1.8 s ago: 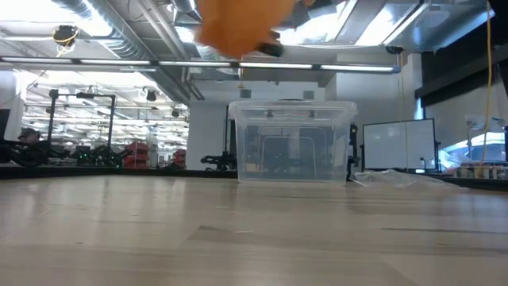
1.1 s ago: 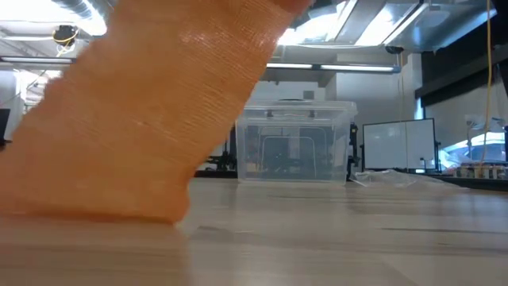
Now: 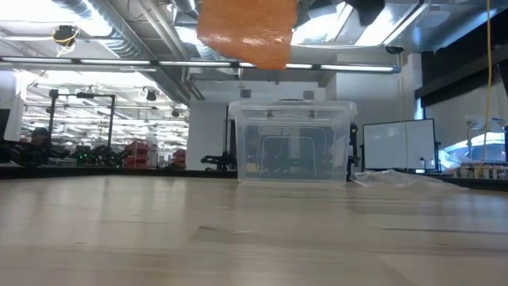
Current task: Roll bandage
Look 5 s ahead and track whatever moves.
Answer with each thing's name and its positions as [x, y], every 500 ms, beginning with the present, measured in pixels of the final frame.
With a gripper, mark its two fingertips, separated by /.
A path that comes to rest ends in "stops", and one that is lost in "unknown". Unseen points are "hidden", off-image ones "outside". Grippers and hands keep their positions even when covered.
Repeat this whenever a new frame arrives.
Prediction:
orange bandage: [247, 24] [260, 15] [287, 6] hidden hidden hidden hidden hidden hidden [248, 6] [229, 31]
robot's right gripper: outside outside outside outside outside outside outside outside outside outside/[242, 29] outside/[253, 20]

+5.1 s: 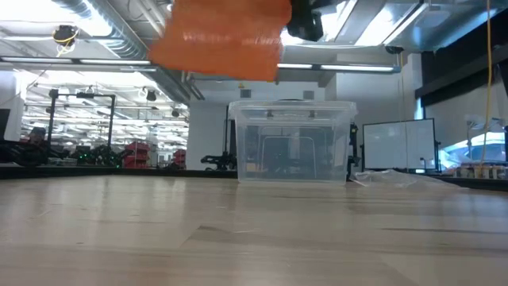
orange bandage: [224, 37] [233, 13] hidden hidden hidden hidden hidden hidden hidden hidden hidden
robot's right gripper: outside/[253, 22] outside outside outside outside outside outside outside outside outside outside

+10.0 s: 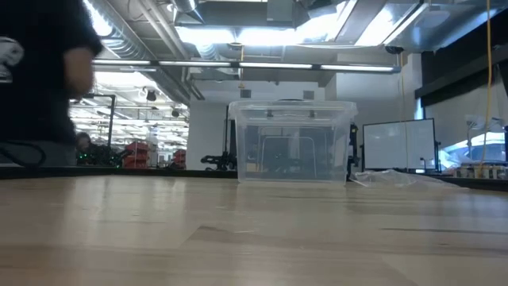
orange bandage: hidden hidden hidden hidden hidden [231, 57] [192, 155] [187, 173] stops
robot's left gripper: outside outside outside outside outside outside [125, 11]/outside [125, 17]/[108, 0] [124, 18]/[108, 1] [131, 19]/[117, 3] [142, 27]/[132, 12]
robot's right gripper: outside outside outside outside outside [191, 94]/[196, 95] [165, 155]/[172, 155] [158, 153]/[177, 150] [415, 71]/[374, 84] outside outside

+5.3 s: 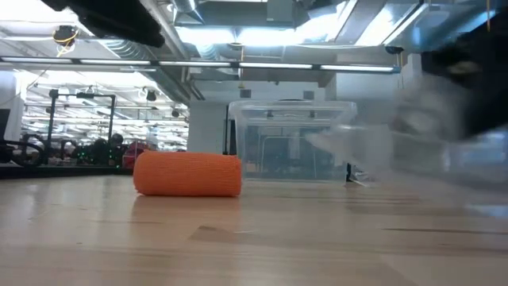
clear plastic zip bag: [427, 149] [367, 41] hidden hidden hidden hidden [306, 6] [296, 23] [290, 33] [287, 37] [284, 41]
robot's left gripper: [162, 42]/[157, 34] [211, 26]/[204, 9] outside outside outside outside outside [246, 14]/[246, 14] [243, 13]/[243, 13] [240, 18]/[240, 18] [238, 9]/[238, 8]
robot's right gripper: [458, 136]/[455, 136] outside outside outside outside outside outside outside outside outside outside

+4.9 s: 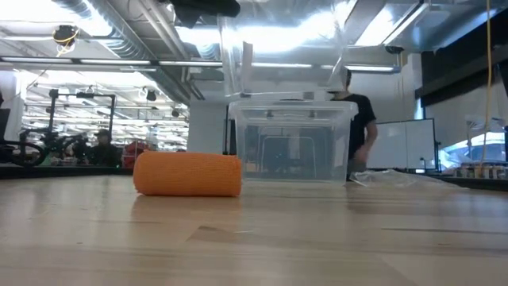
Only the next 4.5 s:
clear plastic zip bag: [283, 41] [291, 39] [294, 37] [294, 33] [298, 30] [300, 39] [292, 43] [275, 37] [275, 40] [264, 48]
robot's left gripper: [237, 11]/[237, 10] outside outside outside outside outside outside outside outside outside

